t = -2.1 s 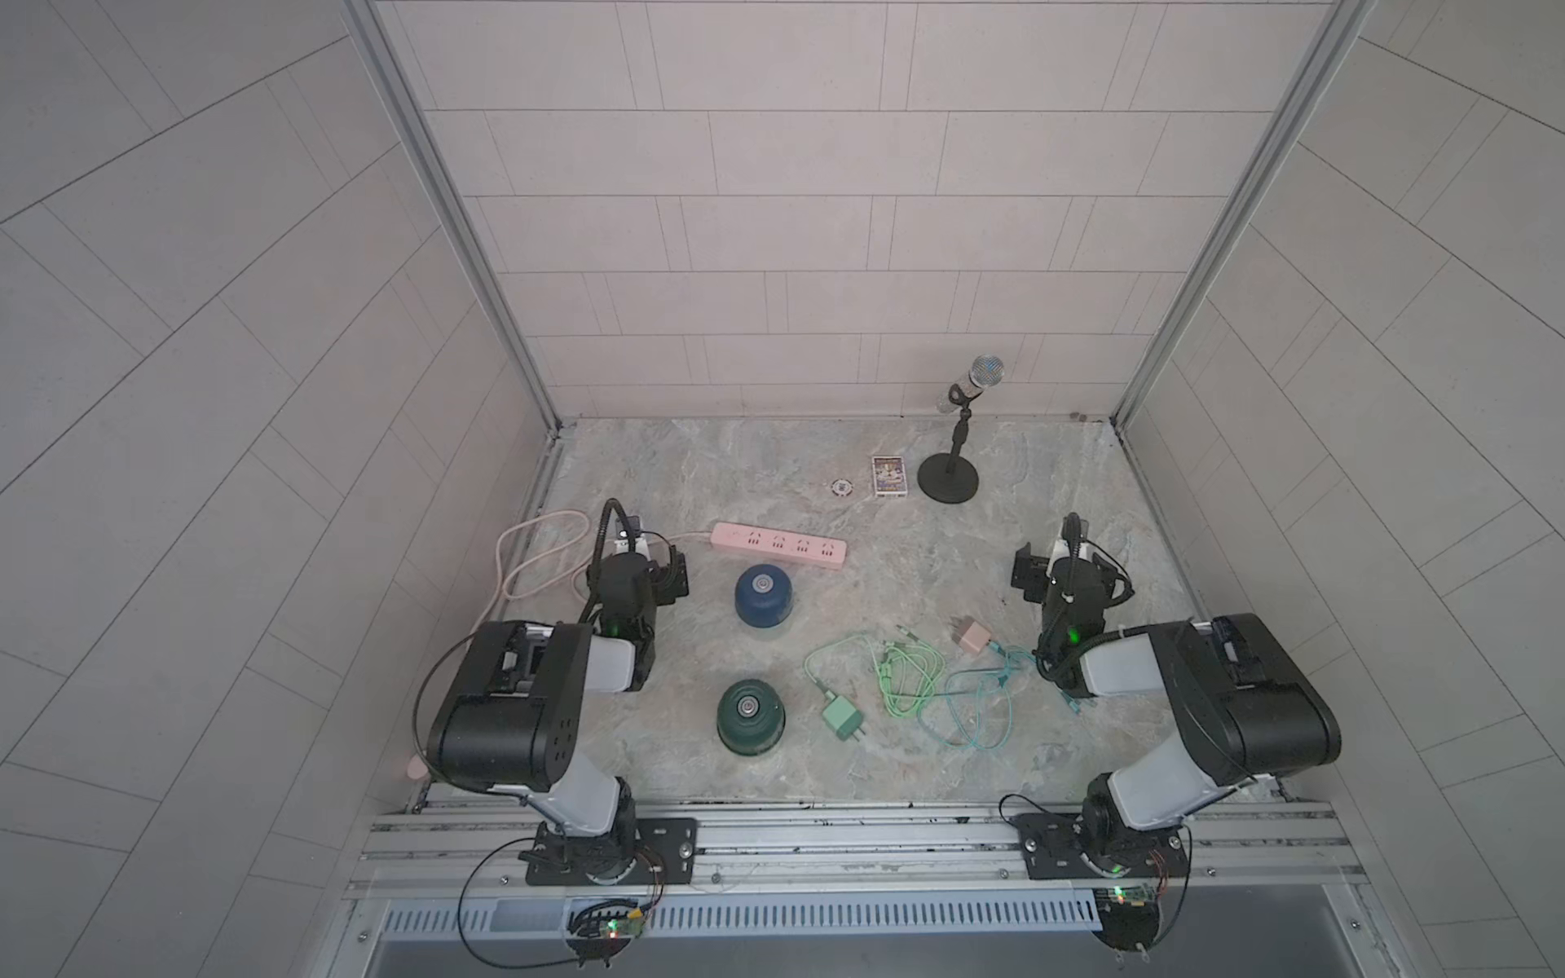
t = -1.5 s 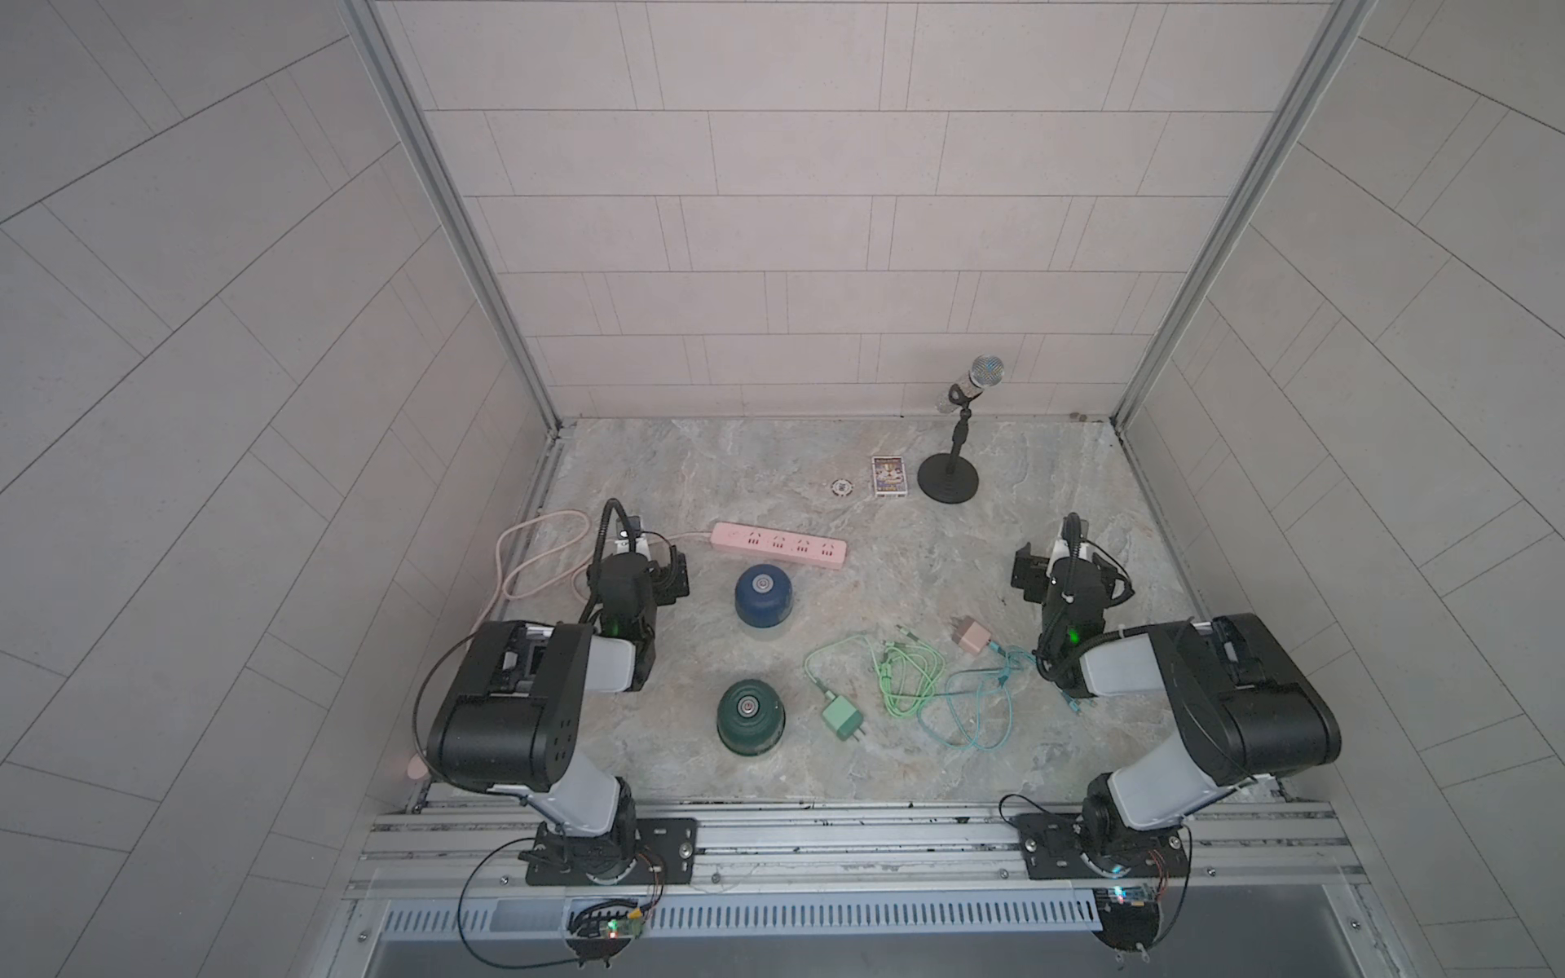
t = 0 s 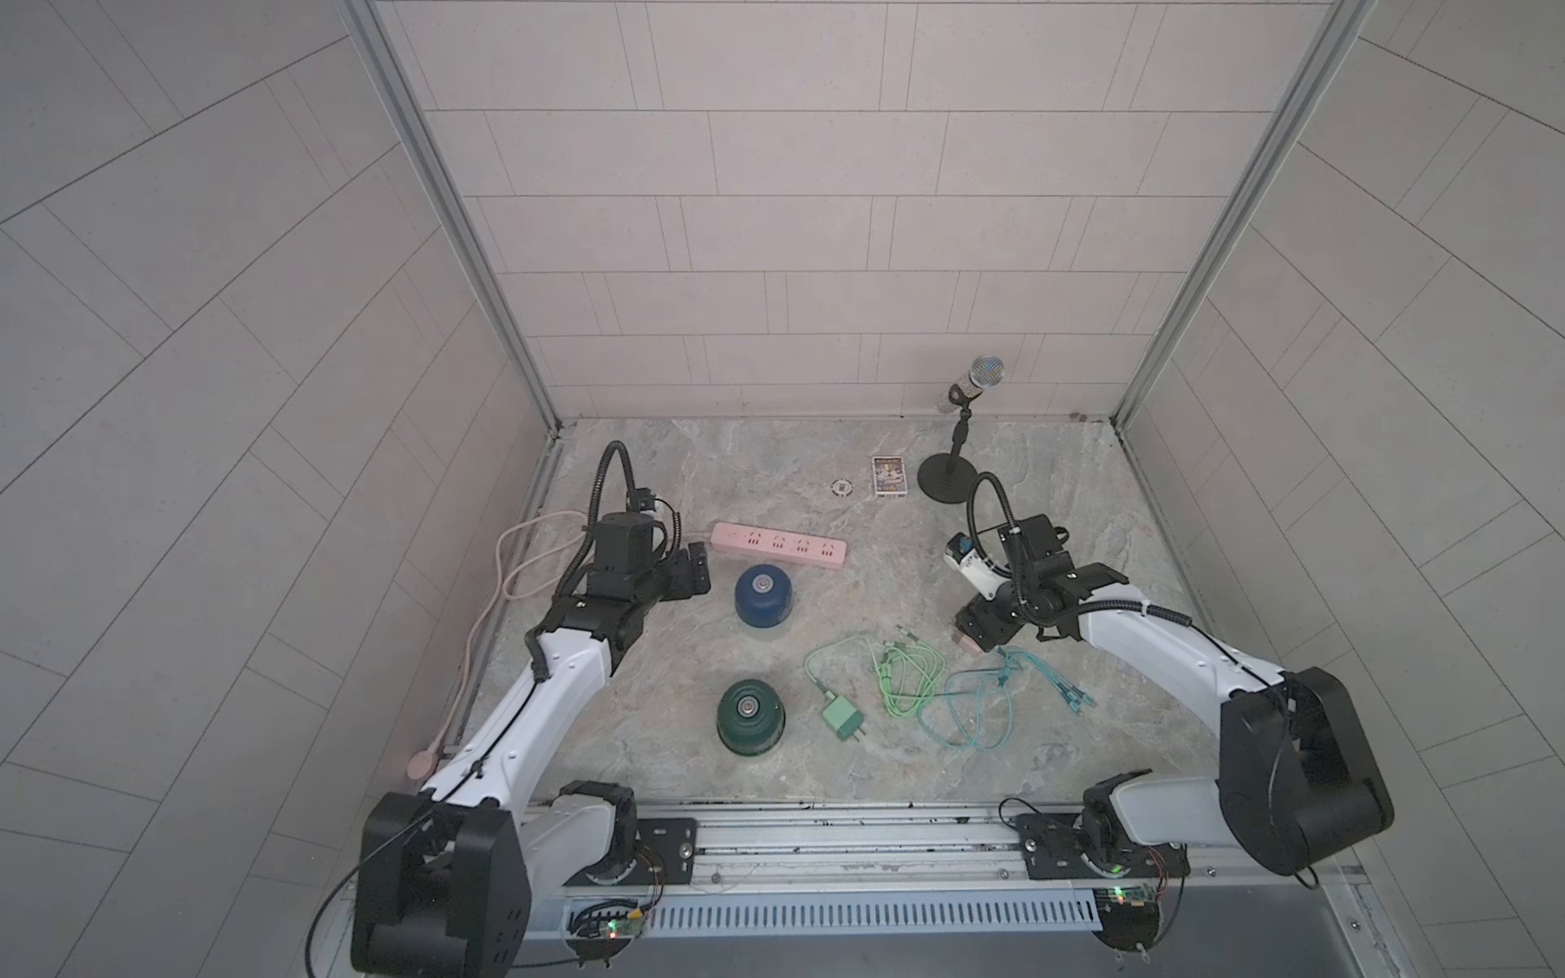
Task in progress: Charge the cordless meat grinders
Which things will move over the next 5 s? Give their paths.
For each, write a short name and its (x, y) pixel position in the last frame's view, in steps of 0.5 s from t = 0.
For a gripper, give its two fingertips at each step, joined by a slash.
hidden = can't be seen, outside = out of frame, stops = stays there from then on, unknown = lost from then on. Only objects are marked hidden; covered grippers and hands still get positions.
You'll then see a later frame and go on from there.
pink USB charger: (971, 633) hidden hidden hidden hidden hidden hidden hidden (895, 516) (908, 480) (914, 467)
teal charging cable: (985, 692) (985, 692) (985, 692) (982, 690) (973, 683) (963, 676) (934, 667) (934, 629) (938, 578) (929, 539) (928, 526)
left gripper: (702, 548)/(690, 550) (712, 553)/(701, 556) (723, 546)/(715, 555) (744, 541)/(740, 558) (781, 534)/(780, 551) (819, 527)/(821, 544) (897, 561)/(894, 573) (907, 544)/(900, 557) (903, 508)/(892, 525) (911, 468)/(899, 491) (915, 455)/(903, 483)
right gripper: (959, 626)/(981, 648) (953, 638)/(980, 659) (954, 635)/(981, 652) (946, 632)/(969, 649) (931, 615)/(949, 630) (915, 598)/(928, 610) (894, 588)/(904, 600) (901, 562)/(913, 575) (920, 526)/(931, 540) (919, 493)/(927, 506) (912, 471)/(919, 488)

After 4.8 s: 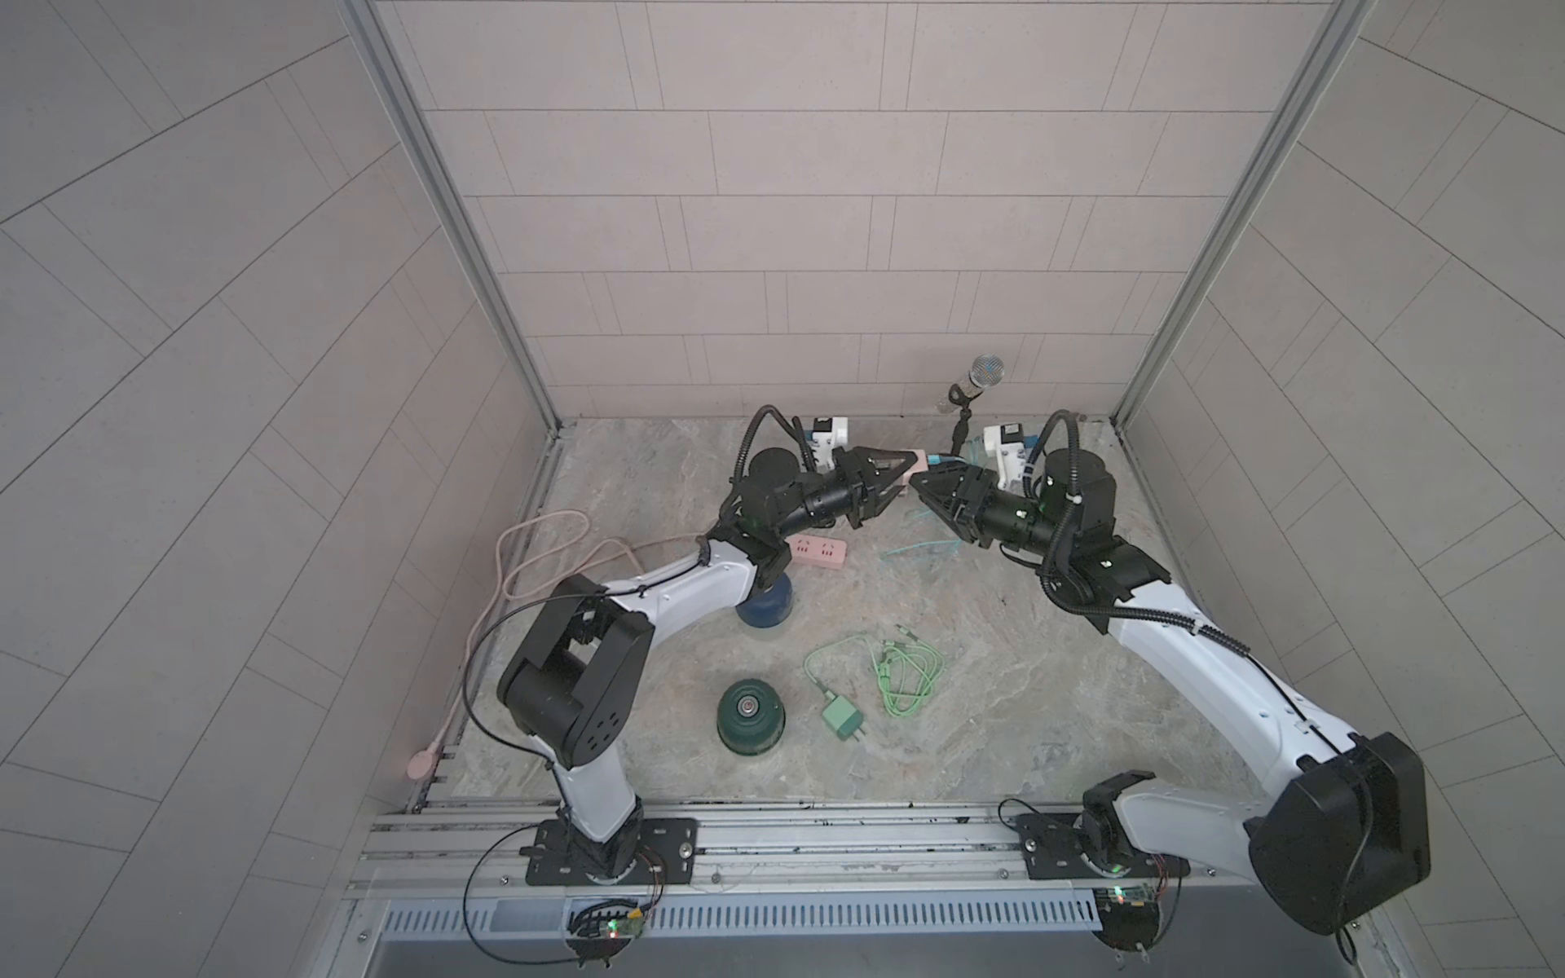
pink USB charger: (917, 465) (910, 472) (907, 474) (906, 476) (905, 477) (906, 480) (911, 494) (910, 504) (880, 500) hidden hidden
teal charging cable: (929, 526) (927, 526) (929, 526) (931, 524) (932, 523) (941, 534) (976, 590) (981, 601) (979, 600) (957, 594) (932, 587)
left gripper: (917, 455)/(905, 482) (912, 455)/(900, 484) (912, 457)/(900, 487) (904, 467)/(894, 491) (897, 474)/(890, 493) (896, 474)/(891, 494) (899, 487)/(894, 504) (880, 487)/(875, 502) (803, 490)/(794, 505) (759, 510)/(747, 528) (726, 533)/(712, 555)
right gripper: (912, 477)/(919, 491) (912, 462)/(919, 482) (910, 465)/(919, 484) (912, 469)/(917, 487) (915, 471)/(915, 489) (915, 471)/(916, 488) (906, 478)/(909, 495) (905, 489)/(907, 504) (877, 489)/(878, 502) (837, 511)/(841, 521) (795, 538)/(805, 545)

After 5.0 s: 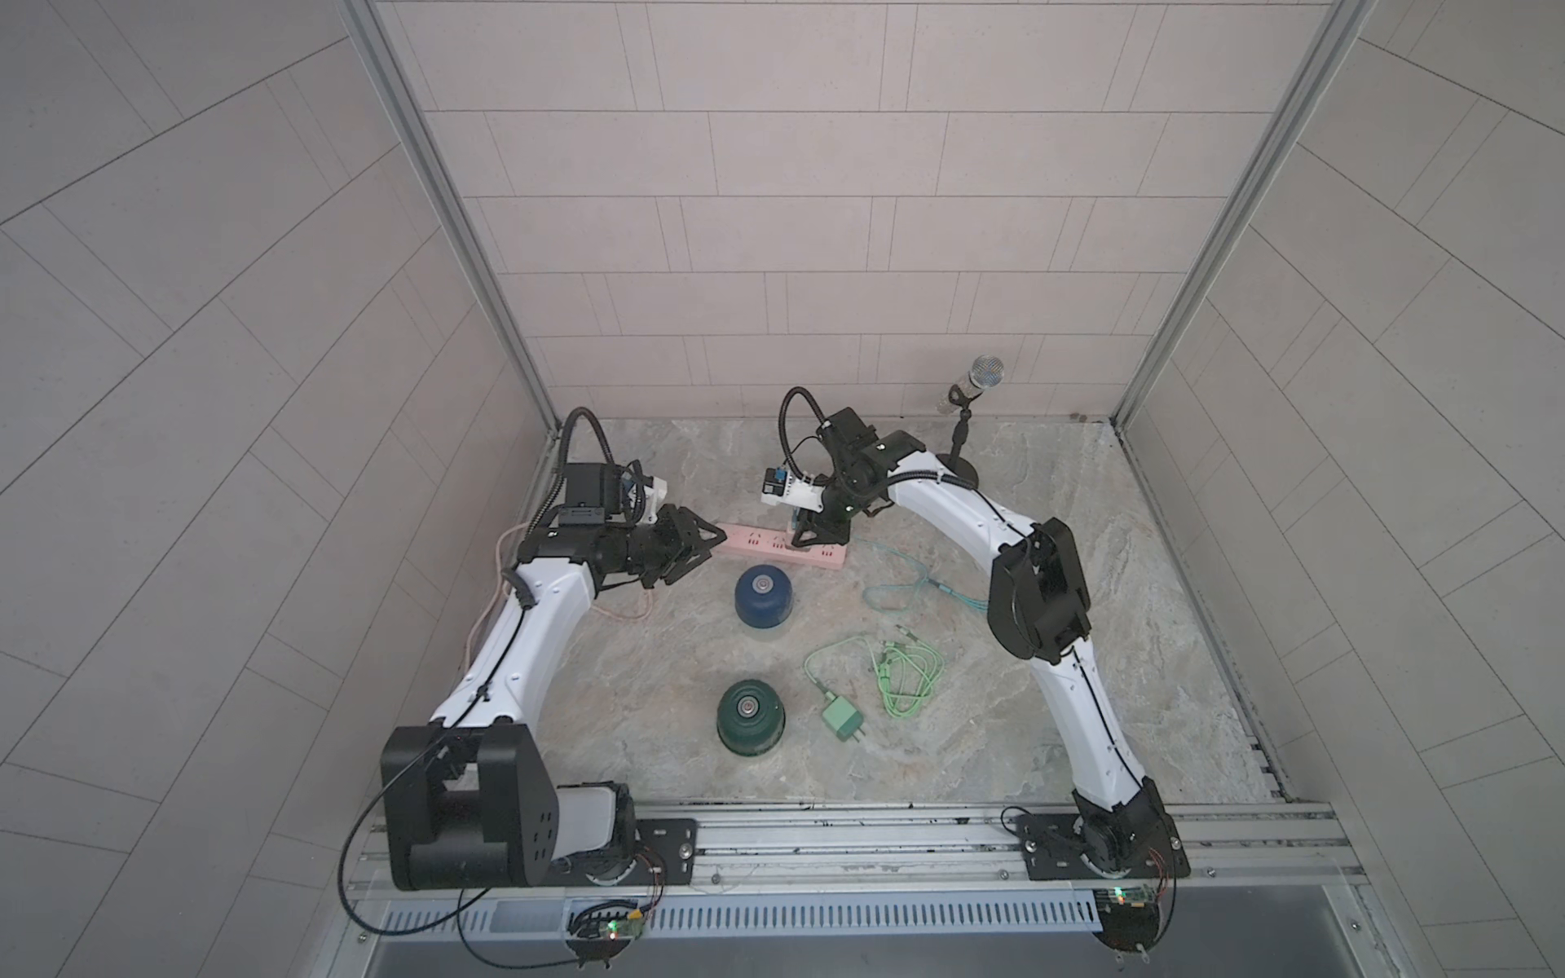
right gripper: (795, 538)/(805, 545) (797, 538)/(807, 545) (795, 538)/(805, 545) (796, 541)/(806, 549) (799, 544)/(808, 552) (800, 545)/(809, 553) (809, 548)/(819, 556) (818, 552)/(827, 561) (824, 556)/(834, 564) (826, 561)/(836, 570) (823, 576)/(846, 586)

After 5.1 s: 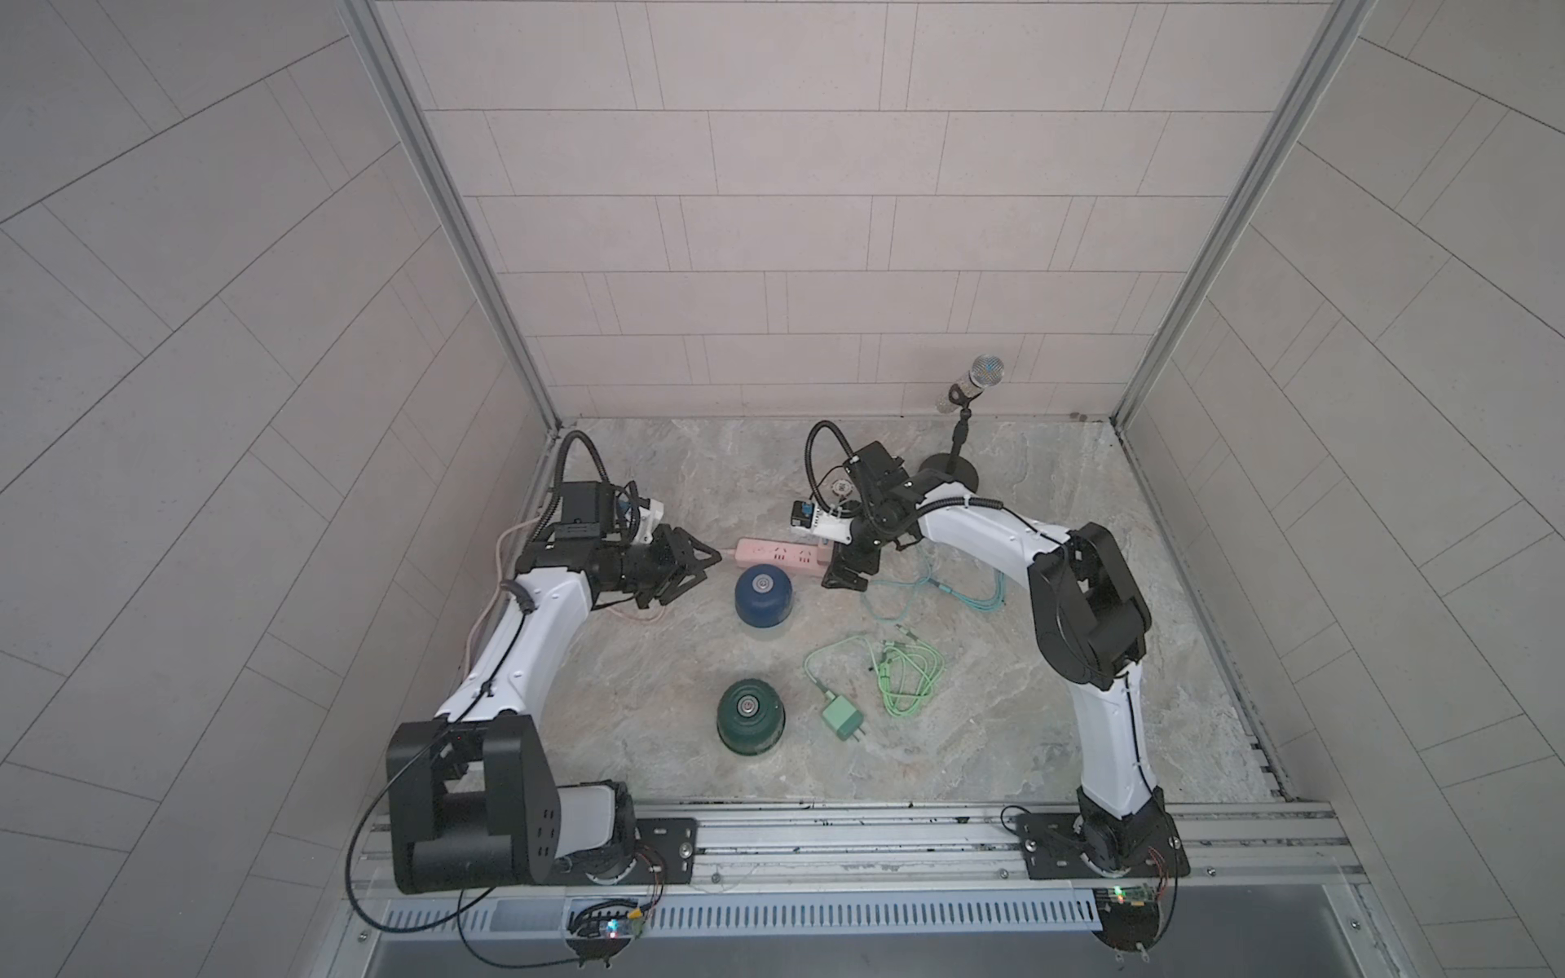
right gripper: (822, 579)/(849, 589) (834, 582)/(863, 589) (838, 586)/(869, 593) (835, 587)/(864, 592) (839, 614)/(866, 611) (836, 582)/(861, 587) (826, 560)/(839, 567) (829, 578)/(841, 586) (829, 577)/(841, 584) stops

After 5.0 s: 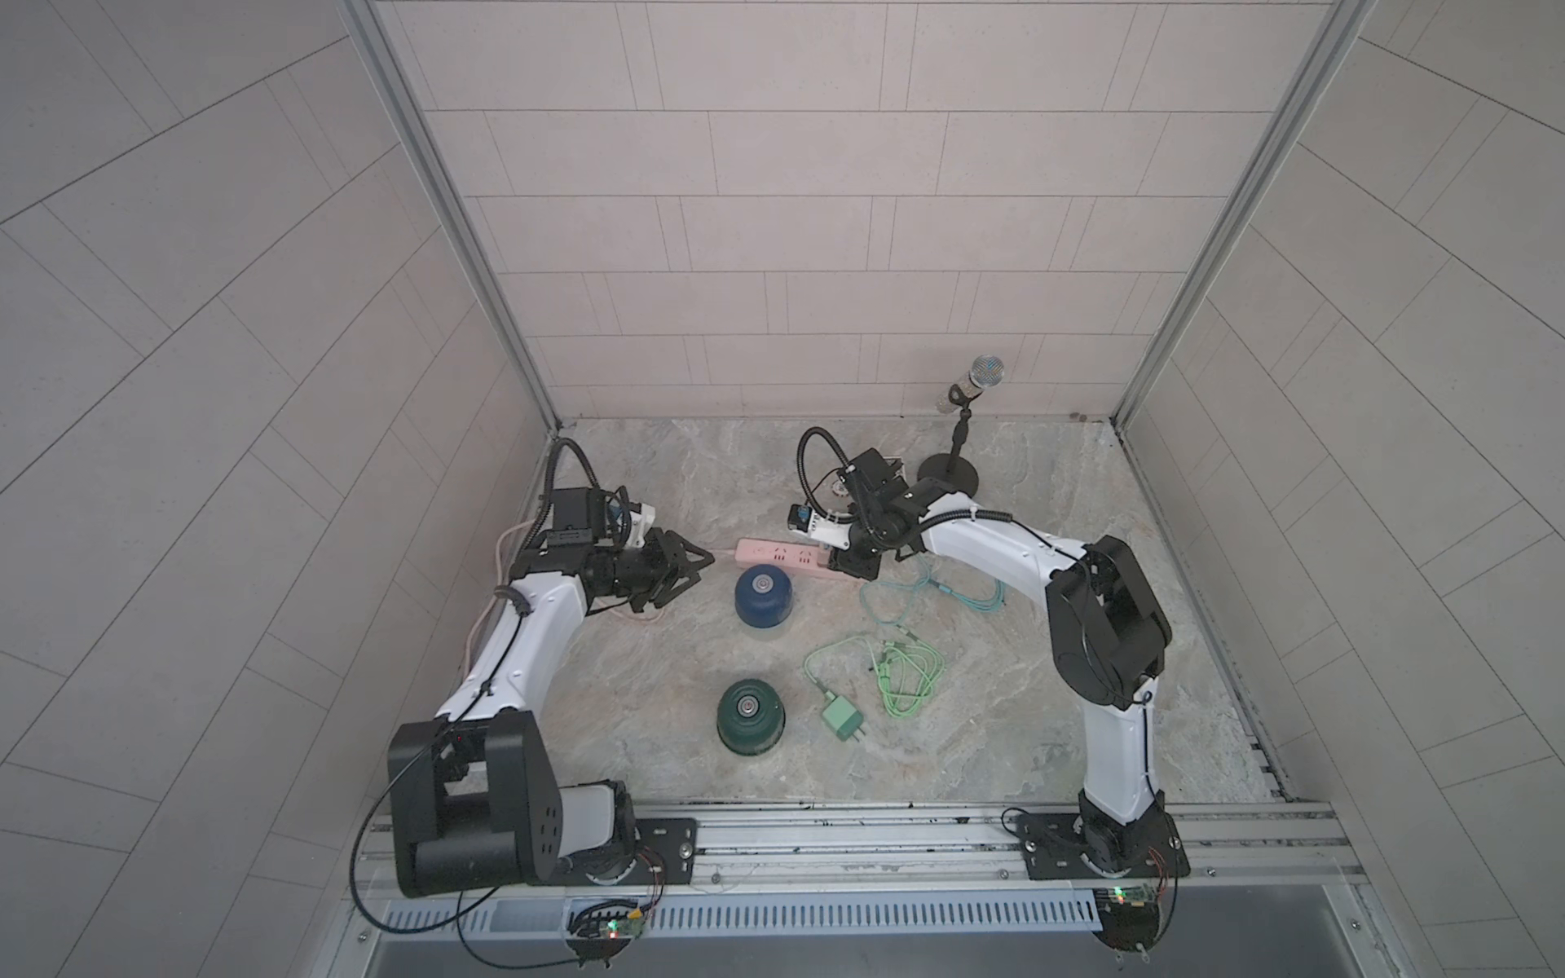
teal charging cable: (939, 587) (939, 587) (939, 587) (937, 585) (934, 581) (932, 580) (932, 579) (932, 579) (932, 579) (922, 589) (880, 609)
left gripper: (714, 557)/(699, 577) (714, 553)/(699, 575) (714, 553)/(699, 575) (716, 549)/(698, 570) (720, 540)/(700, 565) (730, 533)/(706, 560) (734, 532)/(711, 559) (736, 535)/(713, 562) (736, 531)/(714, 560) (739, 528)/(716, 557) (756, 531)/(734, 557)
right gripper: (829, 565)/(841, 572) (826, 570)/(839, 577) (824, 575)/(836, 579) (852, 586)/(865, 593) (900, 575)/(914, 583) (961, 550)/(976, 556) (985, 551)/(1002, 555) (985, 568)/(1004, 572) (990, 577)/(1003, 582) (981, 572)/(990, 579) (922, 592)/(932, 604)

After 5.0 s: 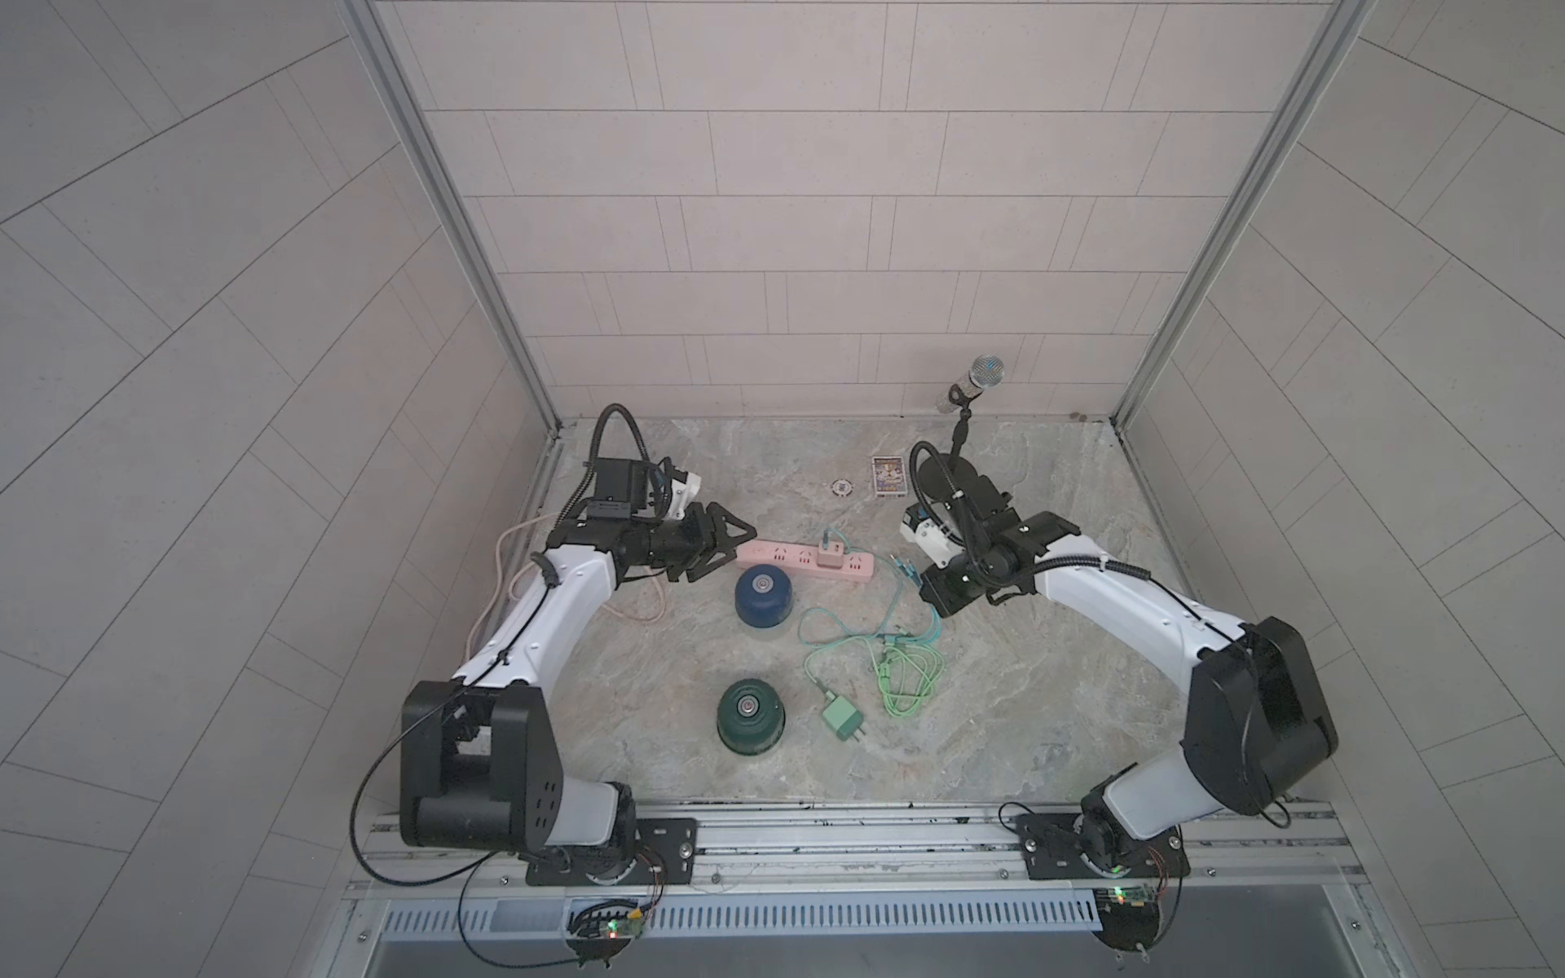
teal charging cable: (880, 609) (875, 613) (871, 611) (871, 611) (881, 620) (893, 637) (901, 640) (902, 641) (902, 641) (897, 638) (887, 636)
left gripper: (756, 531)/(734, 557) (827, 545)/(806, 563) (873, 557)/(853, 572) (875, 557)/(858, 572) (872, 554)/(854, 571) (859, 551)/(840, 568) (844, 546)/(825, 565) (841, 550)/(821, 567) (833, 552)/(813, 569) (821, 550)/(802, 567) (818, 548)/(799, 565)
right gripper: (922, 592)/(932, 604) (903, 597)/(913, 611) (900, 599)/(910, 614) (902, 596)/(912, 611) (897, 618)/(910, 632) (906, 648)/(927, 665) (952, 617)/(976, 641) (975, 648)/(994, 660) (961, 652)/(979, 660) (952, 648)/(964, 656) (927, 613)/(939, 629)

